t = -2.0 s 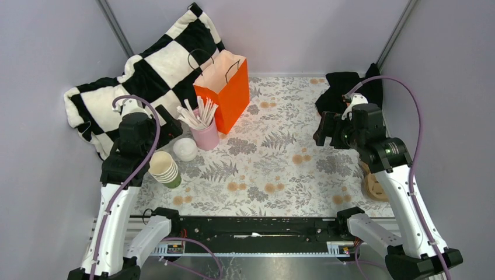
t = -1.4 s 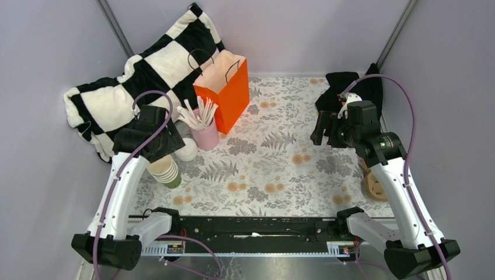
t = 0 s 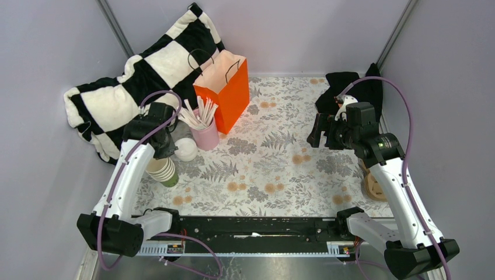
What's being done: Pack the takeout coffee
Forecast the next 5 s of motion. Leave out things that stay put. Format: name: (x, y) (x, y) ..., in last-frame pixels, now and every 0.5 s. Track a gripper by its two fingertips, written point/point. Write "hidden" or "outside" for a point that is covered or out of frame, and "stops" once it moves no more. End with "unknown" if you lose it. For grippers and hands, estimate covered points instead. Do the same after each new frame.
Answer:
green paper cup: (160, 168) (153, 155) (166, 138) (205, 136) (227, 144) (248, 153) (262, 159) stops
robot's left gripper: (166, 155)/(167, 155) (157, 148)/(157, 148) (149, 124)/(149, 124) (246, 140)/(246, 140) (272, 160)/(272, 160) (245, 149)/(264, 156) (173, 139)/(191, 134) (159, 129)/(170, 125) (169, 146)/(176, 143) stops
robot's right gripper: (308, 139)/(330, 140) (308, 139)/(330, 140) (306, 139)/(328, 140) (314, 141)/(337, 142) (331, 144)/(356, 147) (330, 145)/(355, 147) (318, 145)/(342, 147) (313, 148)/(336, 148) (306, 151)/(328, 150) stops

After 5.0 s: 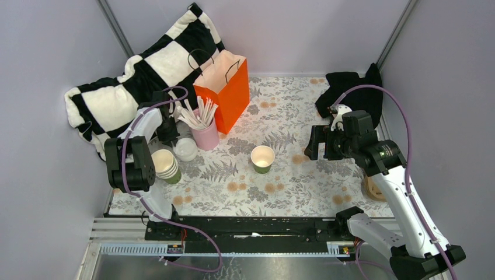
white plastic lid: (185, 148) (185, 148) (185, 148) (185, 146) (184, 145) (184, 145) (184, 145) (182, 142) (174, 131) (205, 105) (249, 73)
robot's left gripper: (172, 146)/(174, 145) (172, 146)/(174, 146) (172, 146)/(174, 146) (173, 146)/(173, 146) (171, 146)/(171, 146) (170, 148)/(174, 146) (172, 150)/(174, 150) (172, 146)/(172, 146) (165, 138)/(165, 138) (142, 113)/(142, 113) (230, 71)/(230, 71)
robot's right gripper: (305, 152)/(327, 150) (305, 152)/(327, 150) (305, 151)/(327, 150) (305, 151)/(327, 149) (304, 150)/(326, 149) (304, 151)/(325, 150) (304, 151)/(325, 150) (304, 152)/(325, 150) (303, 152)/(325, 150) (299, 150)/(321, 147) (287, 136)/(305, 135)

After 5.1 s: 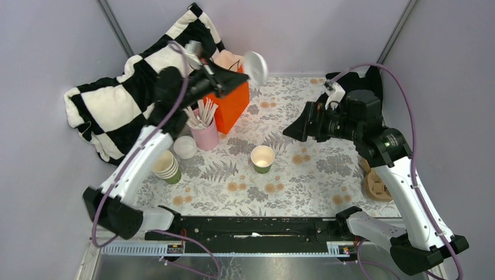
white plastic lid: (255, 68) (272, 87) (275, 92) (277, 95) (278, 96) (278, 98) (278, 101) stops
robot's left gripper: (248, 74)/(248, 74) (271, 90)/(271, 90) (275, 94)/(275, 94) (277, 97)/(277, 97) (278, 98)/(278, 98) (279, 101)/(279, 101) (279, 103)/(279, 103) stops
robot's right gripper: (284, 131)/(300, 130) (283, 97)/(286, 100) (282, 96)/(282, 99) (281, 97)/(278, 101) (280, 98)/(278, 102) (279, 100)/(278, 104) (281, 101)/(279, 106) stops

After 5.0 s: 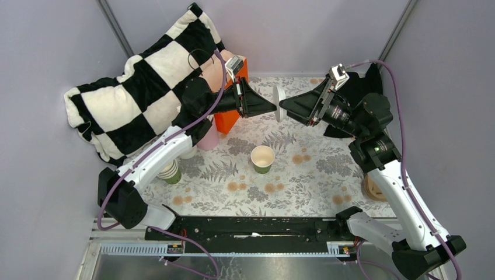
white plastic lid: (279, 104) (276, 102) (275, 102) (274, 103) (277, 103) (272, 101) (250, 120) (216, 182) (196, 191) stops
robot's left gripper: (276, 105)/(276, 105) (276, 105)/(276, 105) (276, 105)/(276, 105) (276, 105)/(276, 105) (275, 104)/(275, 104) (274, 104)/(274, 103) (243, 104)/(245, 97) (224, 138)/(237, 129) (199, 172)/(220, 163) (185, 192)/(203, 179) (186, 190)/(203, 176)
robot's right gripper: (280, 102)/(281, 108) (280, 101)/(281, 107) (280, 101)/(281, 107) (279, 101)/(280, 107) (279, 101)/(280, 107) (279, 101)/(280, 107) (277, 108)/(282, 112) (276, 133)/(289, 136) (280, 152)/(294, 153) stops

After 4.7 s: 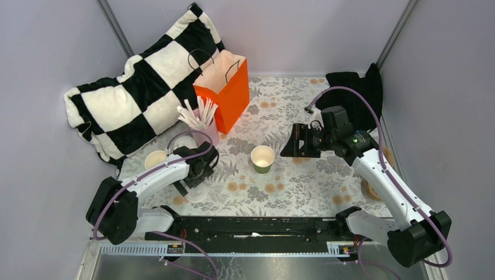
stack of paper cups: (160, 167) (159, 168) (160, 168) (164, 165) (174, 169) (187, 171) (188, 164) stops
white plastic lid: (196, 191) (196, 191) (196, 191) (201, 190) (207, 190) (210, 192) stops
robot's left gripper: (185, 191)/(203, 177) (184, 191)/(201, 177) (183, 192)/(200, 178) (186, 190)/(203, 176) (196, 187)/(215, 175) (197, 171)/(218, 161) (190, 161)/(210, 156) (187, 153)/(199, 151) (190, 150)/(192, 150) (183, 147)/(183, 147) (180, 160)/(203, 155)

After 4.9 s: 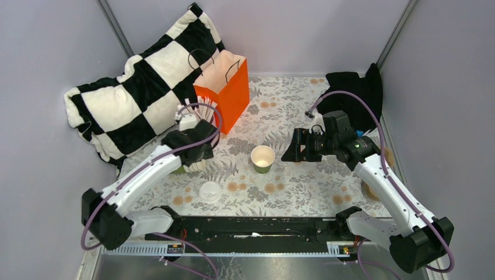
stack of paper cups: (186, 163) hidden hidden hidden (209, 150) (207, 150) hidden hidden hidden (204, 140) (206, 140)
pink cup of straws: (203, 130) (203, 129) (203, 128) (203, 127) (203, 126) (203, 126) (203, 126) (202, 124) (202, 121) stops
robot's left gripper: (179, 159)/(201, 153) (184, 162)/(196, 161) (183, 159)/(185, 159) (196, 158)/(197, 158) (199, 156)/(200, 155) (189, 159)/(204, 151) (202, 180)/(227, 176) (197, 198)/(220, 196) (198, 192)/(221, 189) (199, 192)/(220, 189) (204, 192)/(222, 190)

